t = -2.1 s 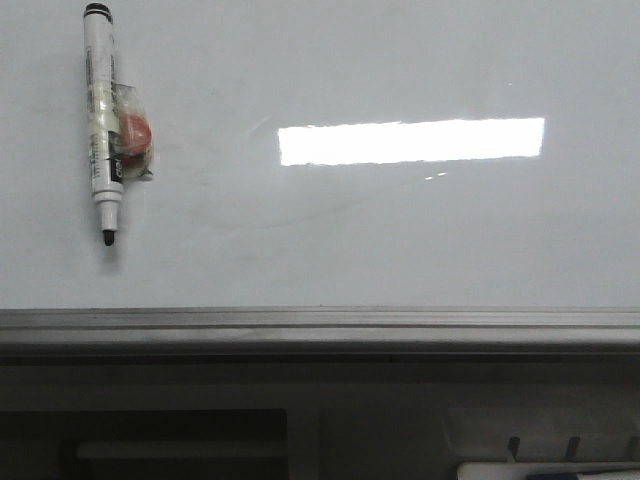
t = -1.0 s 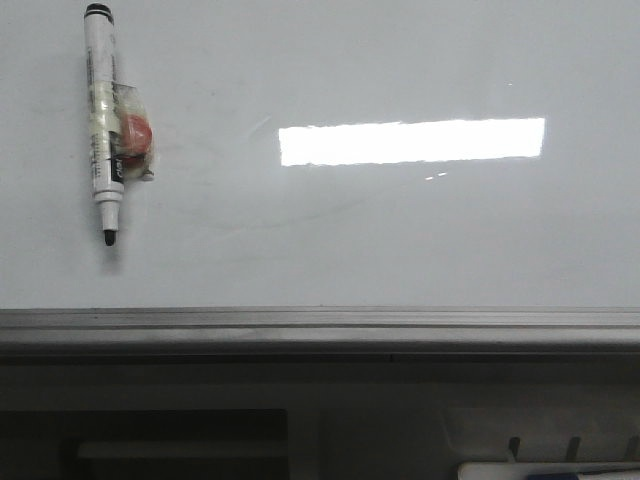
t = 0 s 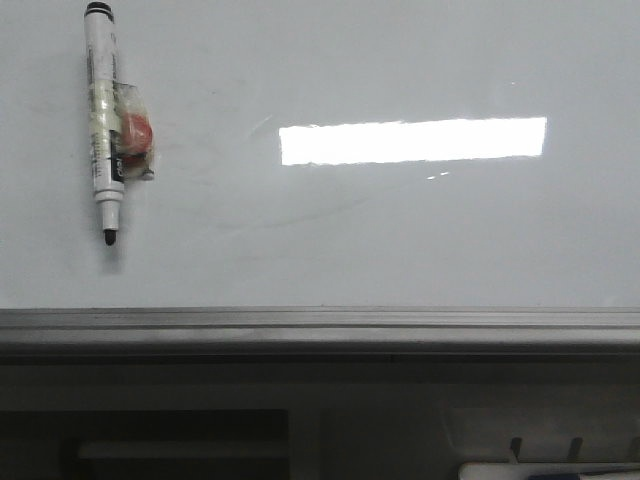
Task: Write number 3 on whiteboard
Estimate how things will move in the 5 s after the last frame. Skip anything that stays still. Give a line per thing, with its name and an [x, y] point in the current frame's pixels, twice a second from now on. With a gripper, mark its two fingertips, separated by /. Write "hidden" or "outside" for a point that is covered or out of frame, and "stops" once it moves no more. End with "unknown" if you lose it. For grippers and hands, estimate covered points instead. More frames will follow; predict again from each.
white marker with taped red magnet: [107, 124] [107, 124] [107, 124] [107, 124] [107, 124] [107, 124] [107, 124] [107, 124] [159, 150] [211, 175] [263, 201]
left gripper: outside outside outside outside outside outside [86, 113]/[35, 104] [155, 158]/[98, 140] [176, 212]/[132, 186] [198, 265]/[165, 232] [219, 319]/[199, 278]

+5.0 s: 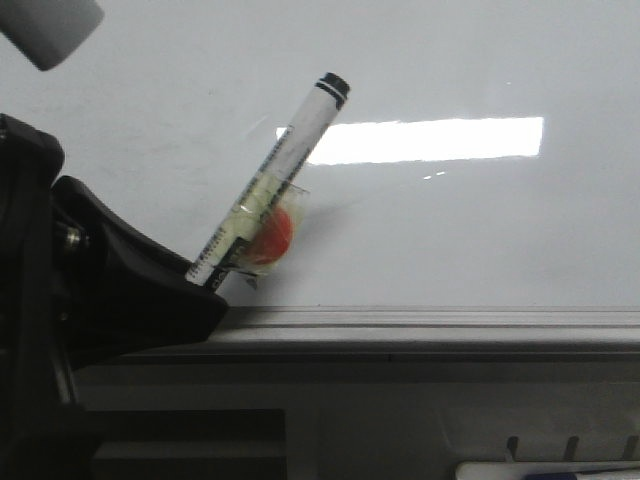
white marker with taped red magnet: [263, 201] [292, 205] [322, 210] [326, 203] [298, 131] [259, 17] [307, 0] [288, 0] [319, 25] [351, 49] [367, 69]
left gripper: [219, 319]/[199, 278] [247, 307]/[229, 261] [275, 294]/[259, 244] [283, 290]/[263, 232] [226, 181]/[202, 141] [134, 2]/[110, 0] outside outside outside outside outside
right gripper: outside outside [358, 200]/[376, 148] [356, 179]/[370, 136] outside outside outside outside outside outside [397, 34]/[380, 12]

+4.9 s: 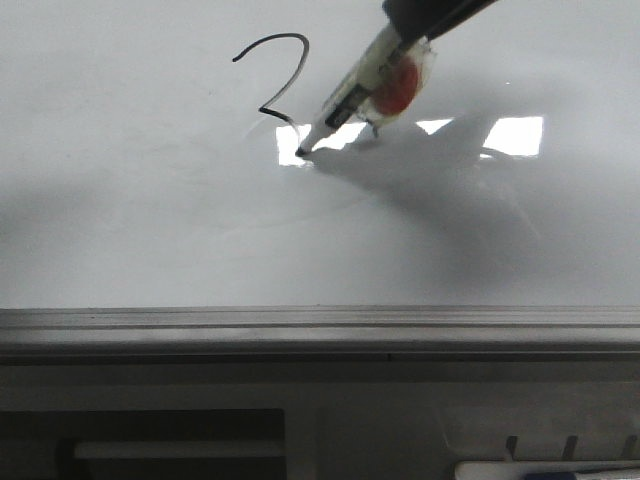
white marker with taped red magnet: [376, 69] [329, 69] [282, 68] [238, 66] [208, 57] [144, 91] [81, 125] [66, 134] [79, 148] stops
left gripper: outside outside outside [224, 157]/[175, 76] [221, 158]/[167, 92] [170, 172]/[123, 97] [118, 186]/[79, 101] [105, 190]/[68, 100] [124, 182]/[69, 98] [79, 86]/[19, 78] outside
right gripper: [407, 34]/[390, 12] [359, 35]/[338, 11] [311, 37]/[286, 9] [266, 34]/[240, 7] [238, 14]/[218, 0] outside outside outside outside outside outside

